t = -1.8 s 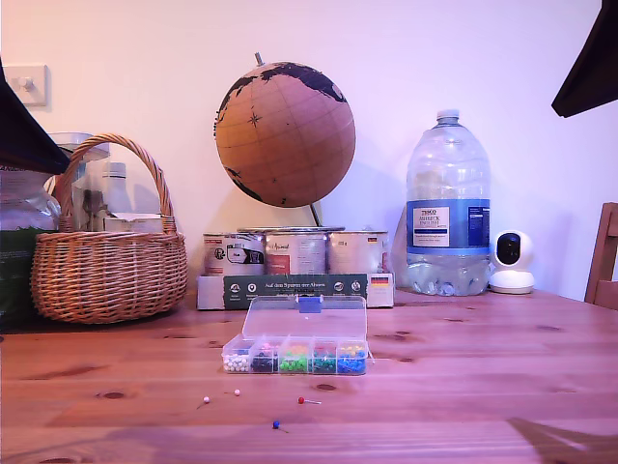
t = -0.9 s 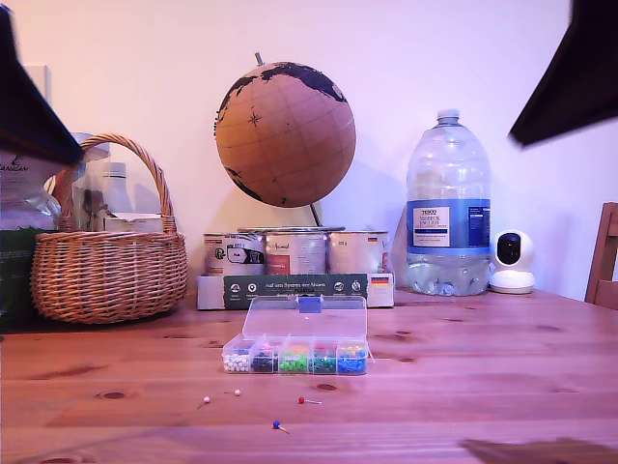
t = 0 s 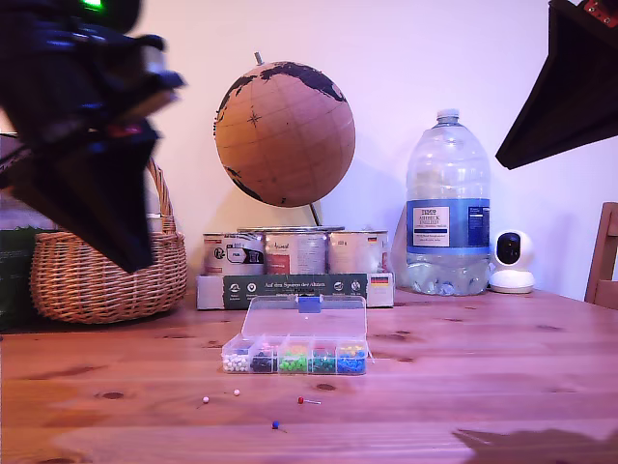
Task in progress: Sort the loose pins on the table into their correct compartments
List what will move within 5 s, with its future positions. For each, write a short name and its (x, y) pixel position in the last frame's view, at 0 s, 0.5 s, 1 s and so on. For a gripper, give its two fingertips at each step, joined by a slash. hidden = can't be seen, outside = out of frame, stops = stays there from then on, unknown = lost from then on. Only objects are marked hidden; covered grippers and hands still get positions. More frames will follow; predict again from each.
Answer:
robot's left gripper: (137, 273)/(148, 270) (155, 334)/(170, 333) (214, 354)/(229, 351) (228, 351)/(236, 349) (202, 336)/(213, 334) (194, 382)/(205, 382) (185, 405)/(202, 406) (193, 397)/(209, 398) (180, 401)/(196, 403) (195, 397)/(212, 398) (198, 396)/(216, 397)

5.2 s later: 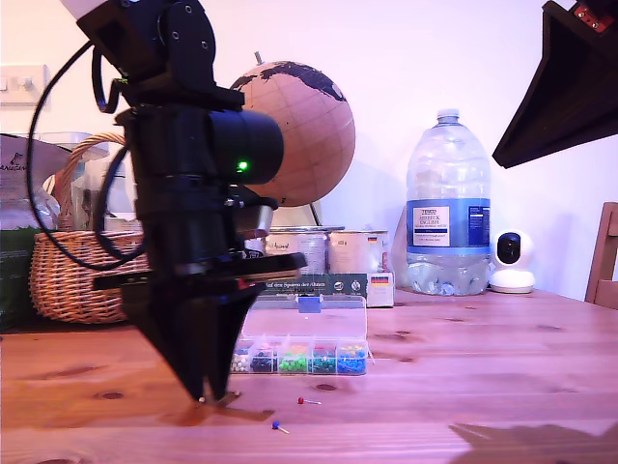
pale pink pin: (201, 401) (201, 401) (202, 401) (206, 401) (210, 398) hidden hidden hidden hidden (272, 348) (272, 348)
robot's left gripper: (202, 400)/(219, 401) (197, 405)/(215, 405) (204, 404)/(213, 404) (208, 405)/(209, 405) (209, 390)/(210, 390) (253, 294)/(254, 294) (280, 275)/(281, 275) (277, 326)/(278, 326) (278, 326)/(279, 326) (277, 324)/(283, 324) (258, 326)/(259, 326)

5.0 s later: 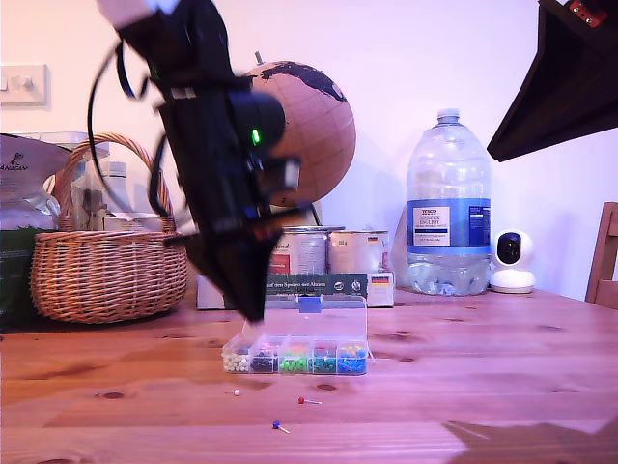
robot's left gripper: (258, 326)/(259, 326) (250, 259)/(250, 259) (283, 249)/(283, 249) (266, 260)/(266, 259) (221, 288)/(220, 288) (211, 304)/(204, 307) (222, 329)/(214, 334) (238, 346)/(228, 353) (245, 361)/(236, 368) (249, 368)/(240, 375) (242, 394)/(232, 402)

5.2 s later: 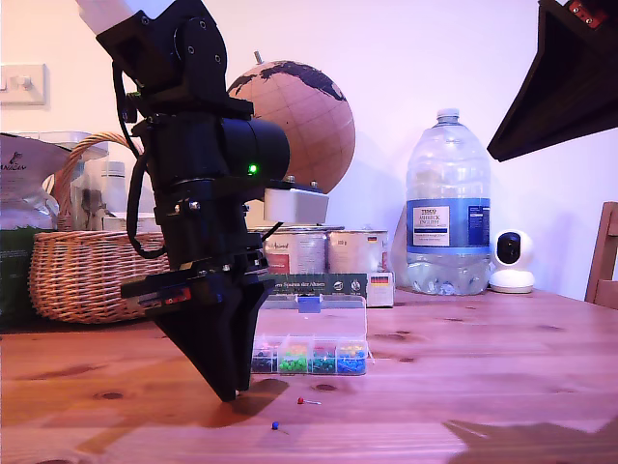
pale pink pin: (235, 392) hidden hidden hidden hidden hidden hidden hidden hidden hidden (271, 348)
robot's left gripper: (243, 393)/(233, 401) (239, 396)/(233, 401) (236, 398)/(236, 399) (215, 396)/(214, 397) (241, 334)/(241, 334) (268, 312)/(268, 313) (277, 308)/(277, 309) (276, 338)/(276, 339) (280, 334)/(280, 335) stops
robot's right gripper: (493, 155)/(493, 156) (493, 156)/(494, 156) (493, 155)/(493, 156) (493, 155)/(493, 156) (493, 156)/(494, 156) (493, 155)/(493, 156) (491, 169)/(491, 169) stops

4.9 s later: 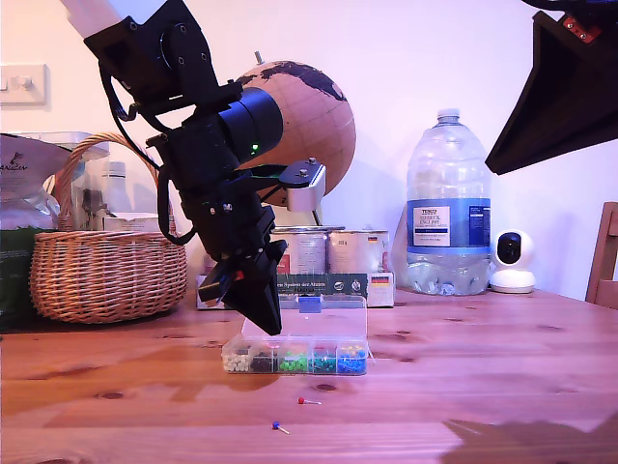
robot's left gripper: (279, 333)/(278, 335) (272, 333)/(272, 334) (252, 293)/(252, 293) (271, 216)/(271, 216) (273, 246)/(273, 246) (212, 331)/(212, 331) (211, 345)/(209, 346) (246, 353)/(230, 365) (281, 366)/(266, 380) (289, 380)/(273, 395) (293, 381)/(278, 396)
robot's right gripper: (491, 169)/(492, 169) (491, 169)/(492, 169) (478, 150)/(478, 151) (480, 154)/(481, 155) (482, 186)/(483, 186) (477, 180)/(478, 180) (477, 180)/(478, 180) (477, 179)/(478, 180) (477, 179)/(478, 179) (473, 173)/(474, 174) (468, 172)/(469, 172)

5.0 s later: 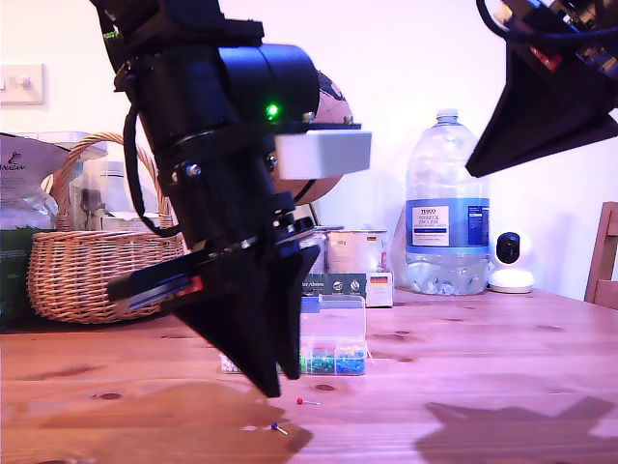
blue pin: (278, 426) (278, 426) (278, 426) (278, 426) (278, 426) (279, 427) (279, 427) (275, 427) (254, 424) (247, 415) hidden
robot's left gripper: (293, 381)/(278, 396) (293, 387)/(278, 401) (288, 407)/(273, 422) (288, 407)/(273, 422) (281, 424)/(266, 437) (280, 426)/(272, 433) (279, 429)/(278, 430) (275, 428)/(274, 429) (253, 423)/(252, 424) (246, 416)/(245, 417) (273, 340)/(272, 340)
robot's right gripper: (468, 172)/(469, 172) (469, 199)/(470, 199) (478, 209)/(479, 209) (477, 208)/(478, 208) (476, 206)/(476, 207) (476, 206)/(476, 207) (493, 224)/(494, 224) (484, 220)/(485, 221) (483, 219)/(484, 220) (477, 219)/(478, 220) (477, 219)/(477, 220)

